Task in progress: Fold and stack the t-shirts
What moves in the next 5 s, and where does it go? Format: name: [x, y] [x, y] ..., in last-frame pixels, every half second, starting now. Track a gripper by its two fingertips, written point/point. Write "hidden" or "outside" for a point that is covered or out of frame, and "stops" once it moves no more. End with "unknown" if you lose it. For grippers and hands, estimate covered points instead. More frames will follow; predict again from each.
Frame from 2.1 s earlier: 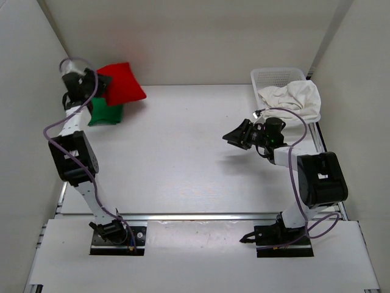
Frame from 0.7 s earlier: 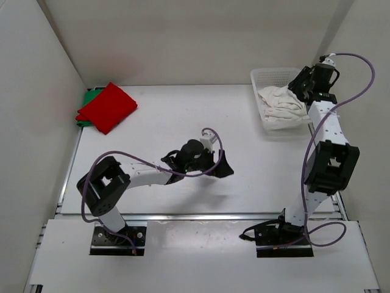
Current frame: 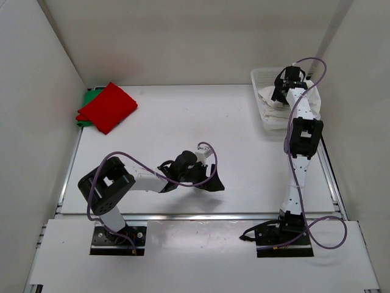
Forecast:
white t-shirt: [291, 101] [291, 101] [289, 99] [272, 102] [225, 113] [217, 137] [221, 146] [222, 147] [223, 148] [231, 145] [237, 146]
robot's left gripper: [212, 183]/[224, 187] [209, 178]/[215, 179] [204, 172]/[208, 173] [198, 165]/[201, 165] [169, 156]/[172, 154] [163, 157]/[167, 156] [177, 159]/[183, 157] [176, 159]/[182, 156] [172, 158]/[177, 156] [177, 162]/[184, 159] [202, 164]/[212, 162]
robot's right gripper: [276, 100]/[284, 103] [275, 104]/[280, 105] [274, 105]/[275, 105] [287, 44]/[289, 44] [222, 48]/[224, 47] [239, 94]/[240, 94] [244, 93]/[252, 96] [204, 179]/[209, 178] [196, 179]/[199, 178] [229, 129]/[230, 129] [264, 113]/[265, 113]

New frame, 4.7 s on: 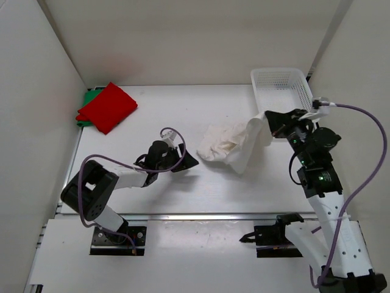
white t-shirt: [235, 143] [238, 148] [225, 149] [201, 151] [197, 135] [189, 106] [179, 125] [195, 147] stops
robot's left gripper: [189, 164]/[198, 162] [213, 160]/[215, 160] [184, 109]/[184, 109] [145, 97]/[145, 97] [169, 102]/[169, 102] [118, 52]/[118, 52] [145, 90]/[145, 90] [154, 111]/[166, 103] [144, 160]/[149, 155] [135, 164]/[137, 159] [141, 157]/[142, 154]
robot's right gripper: [264, 111]/[265, 112] [255, 116]/[256, 116] [258, 108]/[259, 108] [248, 130]/[249, 130] [246, 122]/[246, 122] [266, 102]/[267, 101] [257, 114]/[258, 114] [249, 110]/[250, 110] [238, 122]/[239, 122] [236, 125]/[237, 125] [235, 124]/[236, 124]

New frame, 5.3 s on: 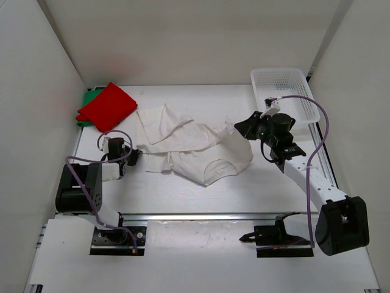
white t-shirt: [194, 147] [194, 147] [194, 147] [193, 148] [192, 148] [195, 144] [204, 131] [197, 108] [197, 88] [198, 118] [195, 132]
robot's left gripper: [140, 151]/[140, 151] [138, 132]/[138, 131] [138, 158]/[142, 154] [139, 153]/[141, 151] [138, 152]/[138, 152] [131, 127]/[131, 127] [110, 80]/[110, 80] [132, 95]/[132, 95] [101, 65]/[101, 65] [126, 155]/[126, 155] [126, 158]/[126, 158]
robot's right gripper: [235, 125]/[236, 125] [241, 124]/[242, 124] [239, 129]/[241, 129] [232, 138]/[233, 138] [228, 139]/[229, 139] [231, 126]/[233, 126] [269, 53]/[271, 53] [246, 57]/[247, 57] [280, 34]/[281, 34] [245, 173]/[246, 173] [247, 182]/[248, 183]

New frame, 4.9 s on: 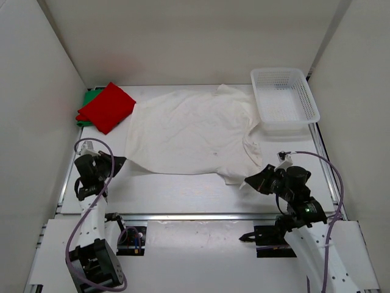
white t-shirt: [194, 133] [195, 131] [196, 128] [195, 126] [194, 124] [194, 124] [194, 124] [194, 123] [194, 124] [194, 124] [194, 136]
robot's left gripper: [125, 158]/[125, 158] [127, 154]/[127, 154] [126, 140]/[126, 140] [125, 129]/[125, 129] [122, 132]/[124, 128] [130, 153]/[133, 148] [134, 146]/[134, 146] [132, 143]/[132, 143] [131, 149]/[131, 149] [131, 149]/[131, 149] [130, 158]/[130, 158]
robot's right gripper: [245, 179]/[246, 179] [244, 167]/[245, 167] [250, 130]/[251, 130] [245, 113]/[246, 114] [242, 103]/[247, 105] [238, 141]/[242, 142] [252, 151]/[257, 156] [257, 144]/[258, 145] [249, 151]/[256, 156] [252, 145]/[254, 147] [256, 158]/[256, 159]

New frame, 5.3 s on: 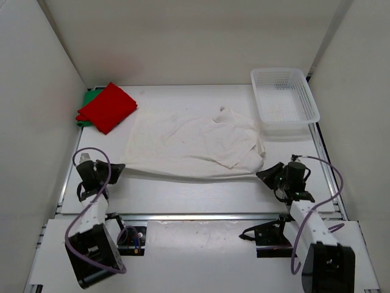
robot's left gripper: [123, 165]/[123, 165] [129, 168]/[131, 165] [164, 166]/[167, 165] [189, 170]/[192, 170] [191, 172]/[194, 172] stops
robot's right gripper: [258, 173]/[259, 174] [257, 161]/[259, 162] [252, 175]/[254, 177] [233, 167]/[237, 169] [234, 169]/[238, 171] [231, 165]/[232, 166] [219, 140]/[222, 141] [226, 146]/[230, 147] [217, 144]/[222, 144] [219, 145]/[220, 145] [211, 135]/[212, 135]

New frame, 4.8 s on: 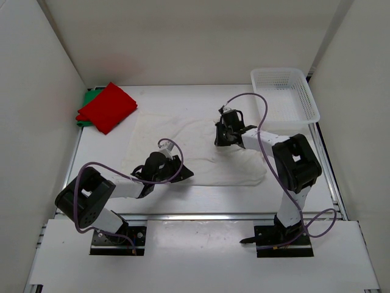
robot's left gripper: [190, 174]/[193, 173] [186, 171]/[189, 170] [186, 173]/[190, 172] [187, 174]/[191, 173] [186, 175]/[189, 174] [181, 173]/[184, 172] [178, 173]/[181, 171] [178, 173]/[181, 172] [178, 172]/[181, 171] [172, 166]/[175, 165] [146, 135]/[149, 132]
robot's right gripper: [215, 143]/[216, 143] [210, 136]/[215, 136] [234, 111]/[242, 113] [230, 116]/[231, 117] [218, 153]/[221, 153] [222, 127]/[223, 127] [200, 142]/[206, 140] [203, 141]/[210, 137] [210, 140]/[211, 140] [239, 114]/[240, 114] [245, 102]/[246, 103]

